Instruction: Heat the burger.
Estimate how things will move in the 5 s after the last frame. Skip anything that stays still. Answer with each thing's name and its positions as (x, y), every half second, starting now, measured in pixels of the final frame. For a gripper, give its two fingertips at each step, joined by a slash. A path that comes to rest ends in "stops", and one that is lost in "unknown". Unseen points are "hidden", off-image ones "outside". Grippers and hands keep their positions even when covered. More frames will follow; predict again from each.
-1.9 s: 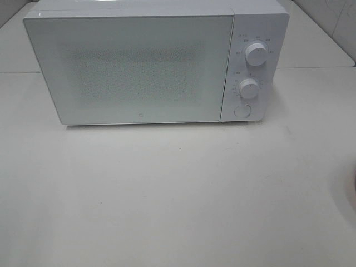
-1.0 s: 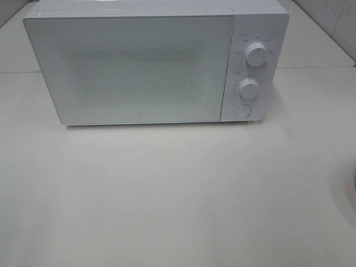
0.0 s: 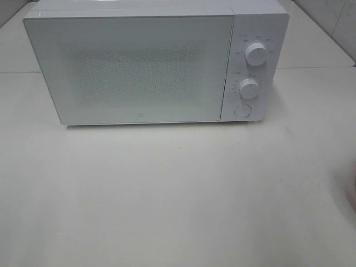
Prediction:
black robot gripper: outside (333, 79)/(333, 86) (326, 75)/(327, 80) (320, 71)/(320, 74) (298, 87)/(299, 90) (267, 117)/(268, 120) (253, 121)/(254, 124) (244, 117)/(245, 120) (242, 112)/(243, 115) (241, 108)/(241, 111) (241, 108)/(242, 111)

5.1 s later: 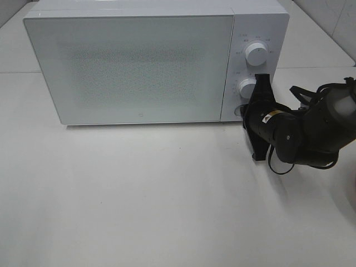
white microwave door: (133, 70) (134, 73) (116, 109) (90, 125) (86, 127) stops
black robot gripper: (241, 108)/(242, 111) (239, 108)/(240, 111) (239, 108)/(240, 111) (238, 106)/(239, 109) (238, 105)/(238, 108) (248, 108)/(250, 113) (265, 100)/(271, 113) (282, 91)/(293, 114) (294, 114)/(308, 138) (311, 137)/(312, 161) (333, 152)/(333, 176)

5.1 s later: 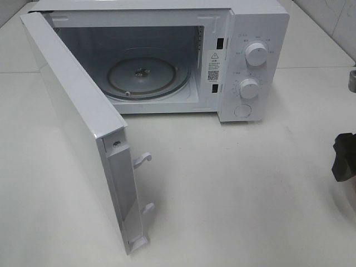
black robot gripper: (337, 155)/(338, 179) (349, 159)/(350, 182) (340, 178)/(341, 200) (339, 186)/(340, 207) (341, 187)/(343, 205) (349, 188)/(349, 200) (355, 188)/(355, 195) (355, 182)/(355, 188) (355, 176)/(355, 181) (355, 172)/(355, 177) (355, 169)/(355, 174)

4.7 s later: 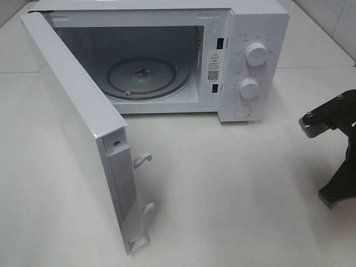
pink plate: hidden (355, 146) (355, 144) (355, 153) (355, 153) (335, 151) (314, 149) (289, 149) (259, 146) (239, 136) (224, 148)
burger with lettuce: hidden hidden hidden (355, 131) (355, 129) (337, 126) (318, 124) (284, 121) (248, 116) (228, 105) (212, 118)
black robot gripper: (355, 171)/(355, 176) (355, 167)/(355, 173) (355, 169)/(355, 174) (355, 181)/(355, 187) (355, 181)/(355, 187) (343, 177)/(343, 183) (329, 173)/(330, 179) (310, 171)/(311, 177) (286, 165)/(287, 171) (271, 153)/(272, 159) (266, 163)/(267, 169)

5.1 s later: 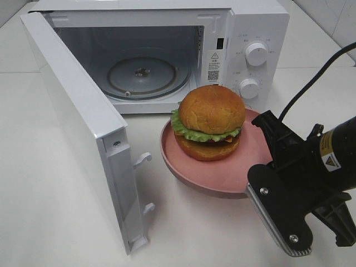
pink plate: (221, 152) (217, 138) (207, 126) (188, 120) (169, 114) (156, 110) (149, 105) (144, 97) (146, 88) (150, 81) (151, 78)
burger with lettuce: (209, 122) (205, 108) (197, 95) (179, 90) (161, 86) (149, 84) (141, 84) (138, 76) (141, 67) (145, 58) (146, 56)
black robot gripper: (265, 166)/(266, 172) (261, 151)/(263, 157) (254, 137)/(256, 144) (230, 131)/(232, 137) (206, 124)/(208, 130) (190, 118)/(191, 124) (179, 112)/(181, 118) (170, 104)/(171, 109) (168, 95)/(169, 100) (168, 88)/(169, 93) (168, 85)/(169, 90)

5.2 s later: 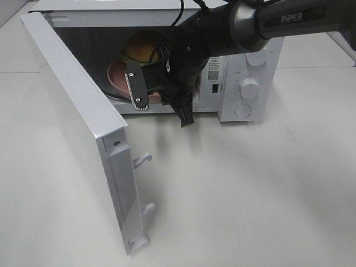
black robot gripper: (167, 85)/(169, 90) (165, 78)/(167, 98) (171, 75)/(172, 106) (182, 74)/(181, 115) (194, 73)/(191, 124) (218, 77)/(209, 130) (256, 88)/(238, 137) (314, 110)/(287, 159) (355, 125)/(334, 170) outside outside

